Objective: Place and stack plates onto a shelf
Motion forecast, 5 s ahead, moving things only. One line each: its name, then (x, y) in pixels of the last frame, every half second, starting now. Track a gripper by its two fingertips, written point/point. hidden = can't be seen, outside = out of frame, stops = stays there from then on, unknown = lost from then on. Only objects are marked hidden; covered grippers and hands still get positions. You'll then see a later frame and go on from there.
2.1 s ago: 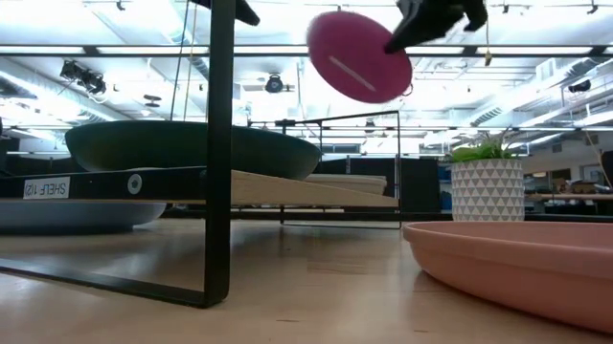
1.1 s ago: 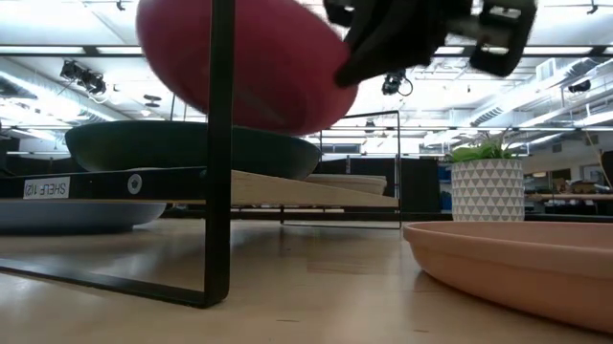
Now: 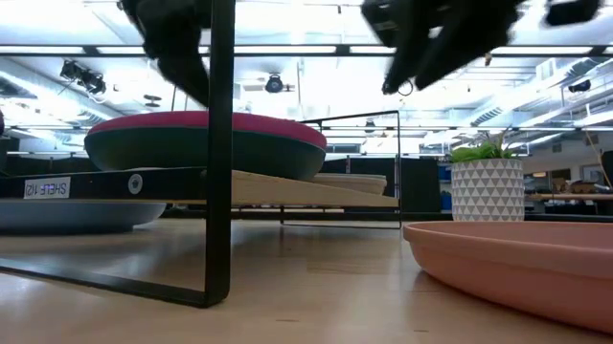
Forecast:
pink plate: (207, 139) (207, 139) (209, 138) (213, 137) (218, 136) (224, 134) (234, 131) (239, 130) stops
dark green plate: (205, 155) (205, 155) (207, 154) (211, 153) (216, 152) (222, 151) (230, 150) (236, 150) stops
blue-grey plate: (65, 209) (65, 209) (71, 201) (85, 179) (99, 158) (132, 121) (193, 60) (227, 51) (229, 103) (239, 118) (236, 112)
wooden shelf with black metal frame: (211, 183) (211, 183) (213, 183) (219, 183) (225, 183) stops
robot's left gripper: (211, 106)/(212, 97) (160, 174)/(165, 172) (140, 194)/(145, 192) (127, 217)/(128, 216) (125, 201)/(125, 201) (148, 110)/(149, 110) (191, 87)/(191, 86) (229, 90)/(229, 88) (242, 134)/(242, 133) (254, 132)/(253, 123) (298, 53)/(286, 39)
robot's right gripper: (412, 89)/(391, 88) (487, 94)/(460, 94) (499, 148)/(472, 144) (502, 148)/(474, 145) (503, 149)/(476, 146) (512, 146)/(486, 143) (496, 159)/(476, 153) (504, 160)/(483, 154) (503, 159)/(481, 153) (509, 160)/(485, 154) (446, 132)/(428, 126)

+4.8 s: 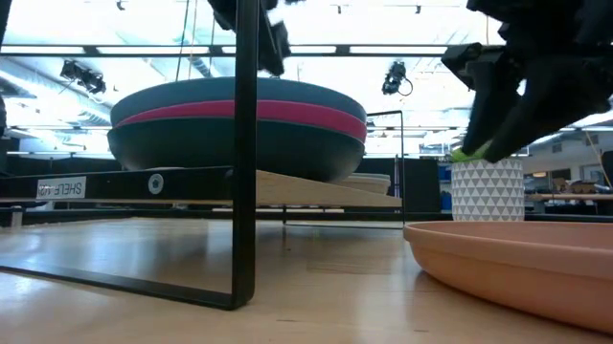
blue-grey plate: (239, 114) (232, 111) (226, 107) (220, 104) (220, 104) (220, 104) (222, 105) (232, 111) (238, 114) stops
robot's left gripper: (280, 72)/(272, 56) (304, 73)/(293, 62) (289, 29)/(278, 12) outside (255, 31)/(247, 16) (244, 100)/(239, 90) (164, 103)/(155, 86) (139, 140)/(127, 129) (134, 131)/(121, 120) (266, 80)/(255, 71) (260, 92)/(250, 85)
robot's right gripper: (489, 159)/(468, 153) (376, 88)/(367, 83) (358, 120)/(349, 117) (396, 60)/(383, 59) (516, 161)/(485, 160) (396, 125)/(384, 119) (415, 142)/(400, 137) (413, 136)/(398, 132) (412, 135)/(397, 132) (507, 173)/(483, 171) (541, 214)/(502, 218)

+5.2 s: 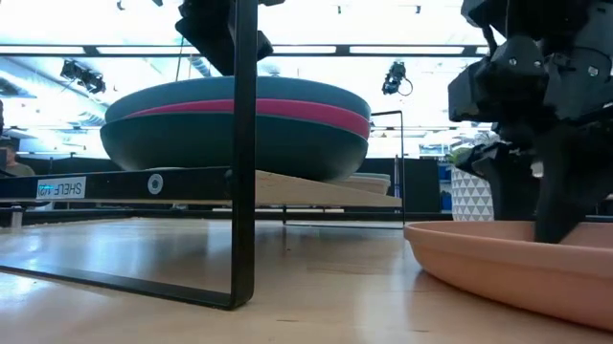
salmon flat plate: (560, 268) (552, 253) (530, 142) (488, 48) (468, 16) (444, 15) (401, 42) (331, 115) (331, 155) (332, 168) (331, 173)
robot's left gripper: (256, 95)/(245, 87) (242, 87)/(231, 78) (266, 37)/(256, 26) (336, 8)/(320, 22) outside/(355, 30) outside outside/(361, 2) (310, 94)/(306, 96) (316, 138)/(311, 143) (319, 105)/(313, 111) (323, 163)/(322, 166)
robot's right gripper: (542, 244)/(505, 243) (491, 239)/(489, 239) (461, 148)/(460, 148) (438, 99)/(437, 101) (417, 73)/(417, 75) (411, 66)/(410, 68) outside/(391, 10) outside/(405, 4) outside/(412, 11) (441, 8)/(429, 25) (469, 39)/(455, 56)

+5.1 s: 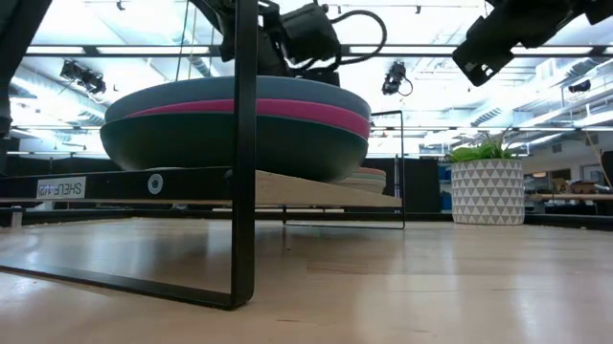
red-orange plate: hidden hidden hidden hidden hidden hidden hidden hidden (602, 89) (586, 48) (562, 52)
robot's left gripper: (320, 172)/(318, 174) (326, 140)/(322, 139) (309, 62)/(295, 43) (262, 71)/(243, 49) (257, 71)/(238, 51) (258, 71)/(239, 51) (257, 72)/(238, 52) (292, 70)/(277, 62) (334, 34)/(321, 41) (335, 28)/(322, 33) (339, 21)/(322, 31)
robot's right gripper: (471, 38)/(456, 55) (470, 34)/(456, 51) outside/(589, 157) outside outside outside outside outside (560, 129)/(558, 129) (536, 102)/(535, 103) (504, 139)/(503, 140)

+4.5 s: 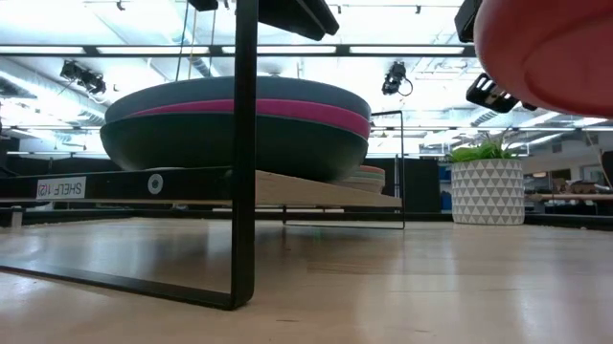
red-orange plate: (586, 48) (562, 52) (537, 57) (502, 63) (470, 61) (456, 42) (410, 27) (323, 22) (264, 22) (244, 42) (231, 78)
robot's left gripper: (335, 28)/(322, 33) (339, 21)/(322, 31) (375, 15)/(349, 44) outside/(362, 32) (394, 11)/(364, 49) (389, 23)/(373, 42) outside outside outside outside (268, 27)/(269, 22)
robot's right gripper: (536, 102)/(535, 103) (504, 139)/(503, 140) (474, 127)/(474, 128) (455, 121)/(455, 122) (439, 118)/(438, 119) (434, 108)/(433, 113) (436, 70)/(435, 78) (446, 61)/(444, 67) (438, 73)/(436, 78) (437, 63)/(434, 68) (438, 65)/(434, 70)

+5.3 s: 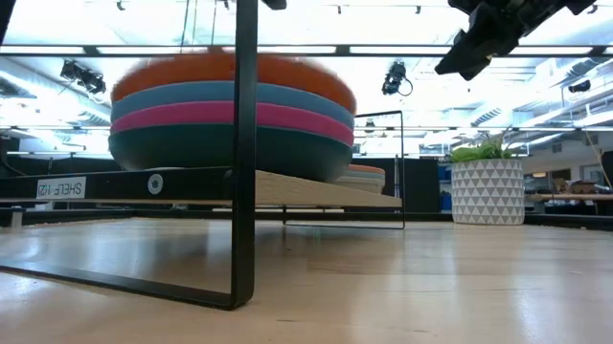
red-orange plate: (234, 97) (233, 113) stops
robot's left gripper: (278, 9)/outside (269, 38)/(268, 18) outside outside outside outside outside outside outside outside outside
robot's right gripper: (440, 64)/(436, 69) (444, 74)/(439, 79) (466, 108)/(460, 114) (456, 102)/(451, 107) (464, 82)/(458, 87) (475, 62)/(467, 69) (476, 62)/(468, 69) (481, 64)/(473, 71) stops

